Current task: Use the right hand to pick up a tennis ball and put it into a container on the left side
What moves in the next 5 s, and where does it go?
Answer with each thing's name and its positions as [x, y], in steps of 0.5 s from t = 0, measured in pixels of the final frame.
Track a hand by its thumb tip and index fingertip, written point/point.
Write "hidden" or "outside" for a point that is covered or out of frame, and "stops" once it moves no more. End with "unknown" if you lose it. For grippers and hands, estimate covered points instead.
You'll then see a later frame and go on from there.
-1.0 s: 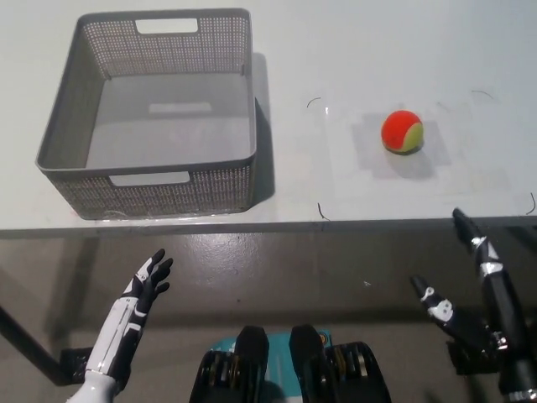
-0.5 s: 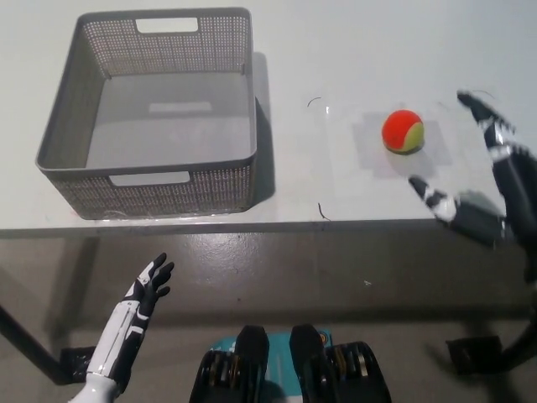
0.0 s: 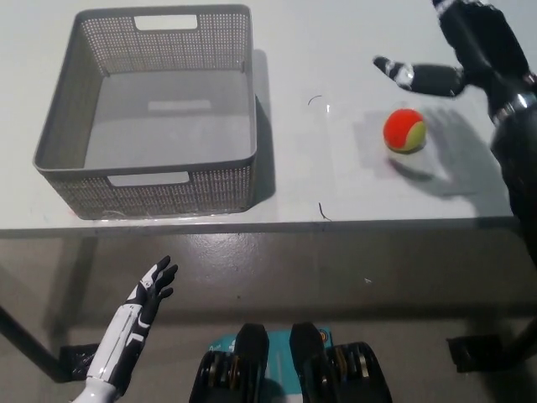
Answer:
orange and yellow tennis ball: [404, 130] [404, 130] [404, 130] [404, 130] [404, 130] [404, 129] [408, 124] [406, 82] hidden hidden [169, 97]
left robot hand: [155, 296]/[168, 257] [158, 306]/[174, 259] [159, 313]/[174, 262] [160, 316]/[176, 263] [161, 317]/[177, 263] [162, 318]/[176, 262] [161, 319]/[176, 262] [156, 318]/[174, 261] [157, 320]/[173, 263] [157, 324]/[176, 267] [164, 325]/[183, 269]

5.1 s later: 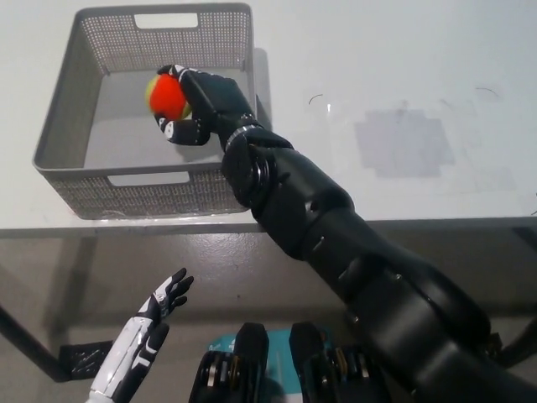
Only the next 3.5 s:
orange and yellow tennis ball: [169, 97] [182, 138] [184, 133] stops
left robot hand: [165, 325]/[185, 269] [167, 319]/[186, 264] [169, 321]/[188, 266] [170, 322]/[187, 270] [170, 322]/[187, 271] [163, 315]/[179, 265] [140, 298]/[154, 253] [117, 282]/[129, 244]

